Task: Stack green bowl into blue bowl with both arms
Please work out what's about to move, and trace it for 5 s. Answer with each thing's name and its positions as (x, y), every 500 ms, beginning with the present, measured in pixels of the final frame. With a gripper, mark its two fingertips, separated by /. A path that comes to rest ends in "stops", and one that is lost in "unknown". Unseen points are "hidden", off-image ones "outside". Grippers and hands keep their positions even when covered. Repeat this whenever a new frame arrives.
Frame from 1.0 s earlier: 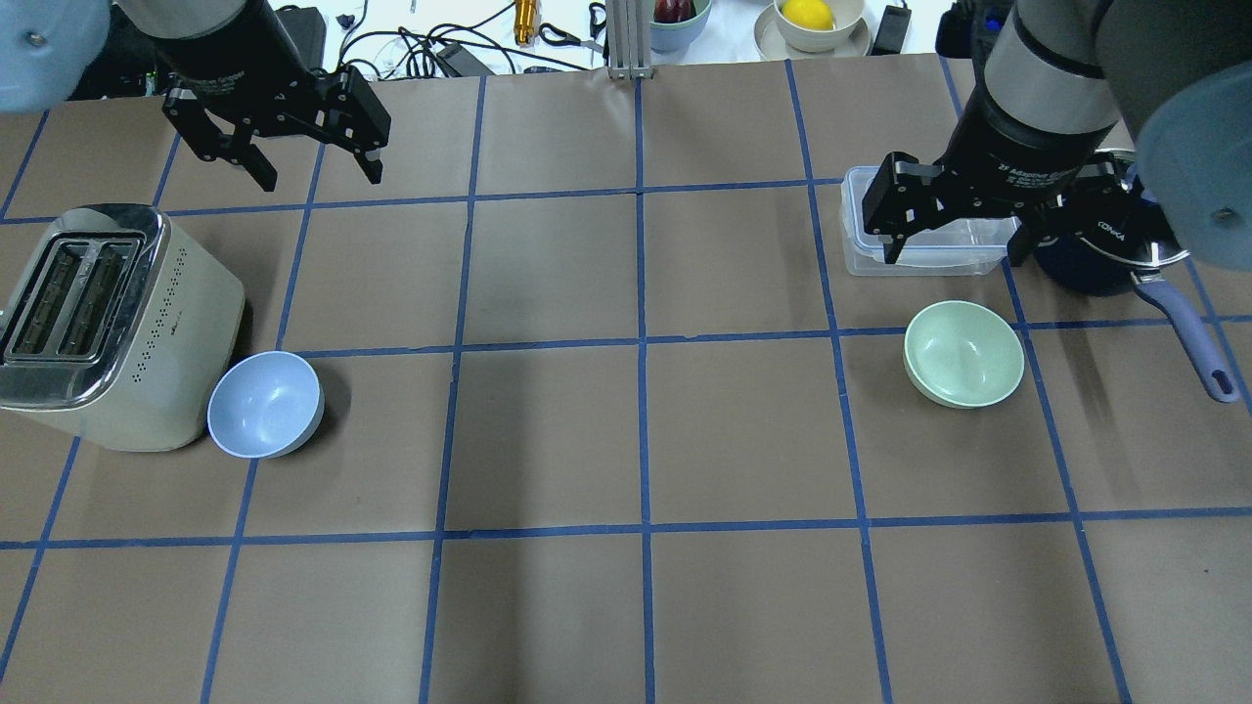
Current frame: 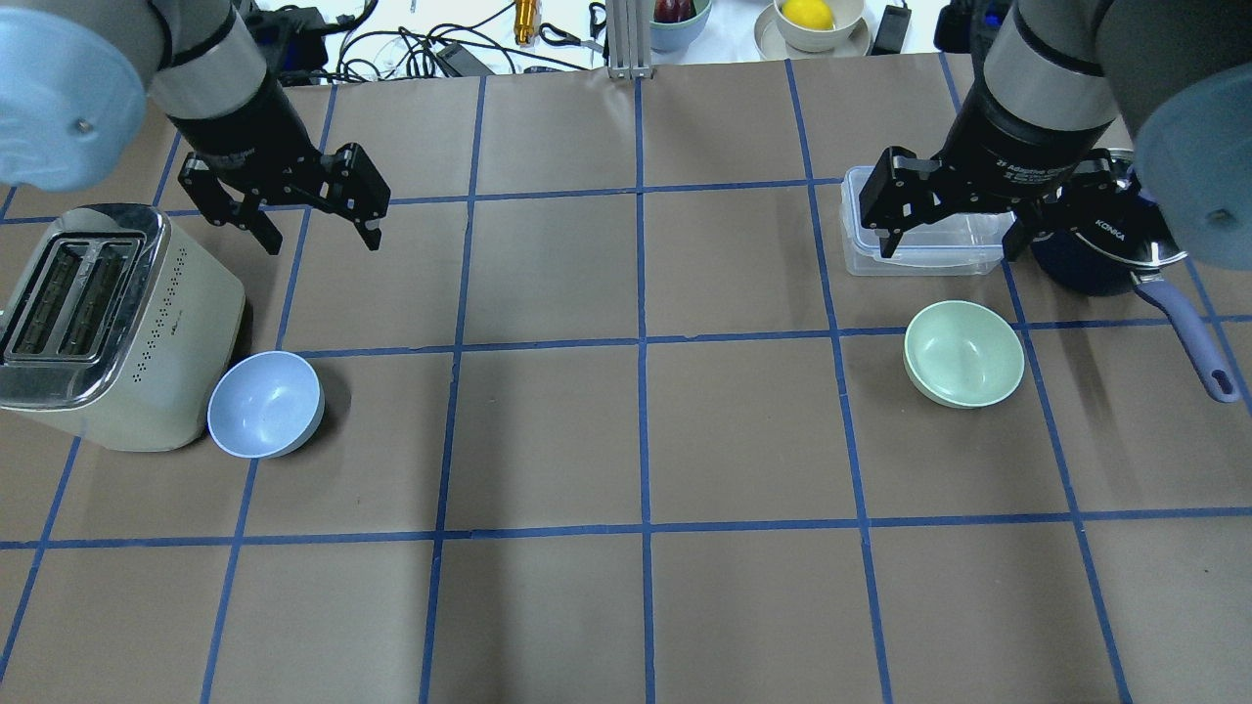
blue bowl: (266, 405) (266, 405) (266, 405) (271, 400) (295, 387) (487, 332) (586, 319) (620, 323) (630, 317) stops
green bowl: (963, 354) (963, 354) (963, 354) (963, 354) (963, 354) (963, 354) (963, 351) (966, 323) (921, 293) (777, 291) (686, 293)
robot's left gripper: (281, 249)/(372, 244) (275, 370)/(350, 363) (271, 415)/(341, 409) (303, 436)/(329, 434) (346, 389)/(351, 389) (532, 320)/(536, 319) (644, 304)/(649, 303) (658, 308)/(665, 307) (591, 250)/(648, 243) (407, 206)/(486, 201) (306, 214)/(397, 209)
robot's right gripper: (886, 249)/(998, 253) (898, 228)/(1000, 228) (967, 218)/(1056, 216) (950, 235)/(1027, 230) (948, 280)/(1018, 272) (958, 349)/(1023, 339) (989, 356)/(1010, 352) (1008, 312)/(1011, 311) (972, 289)/(975, 288) (819, 273)/(822, 273) (714, 295)/(717, 294)

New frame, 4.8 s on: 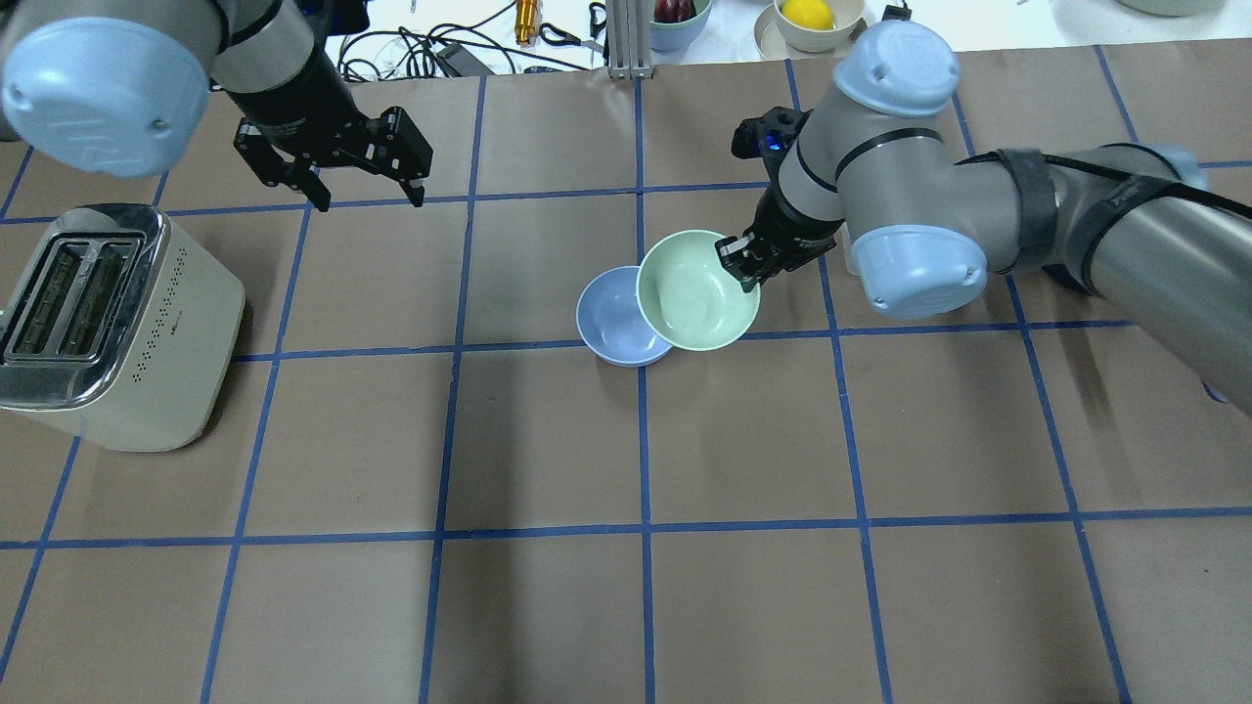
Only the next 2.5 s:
green bowl: (698, 289) (671, 297) (644, 305) (630, 309) stops
robot's left gripper: (332, 205)/(417, 200) (297, 218)/(389, 214) stops
robot's right gripper: (748, 284)/(751, 284) (689, 298)/(692, 297) (675, 295)/(690, 293) (674, 289)/(741, 280) (698, 276)/(772, 267) (712, 263)/(787, 256)

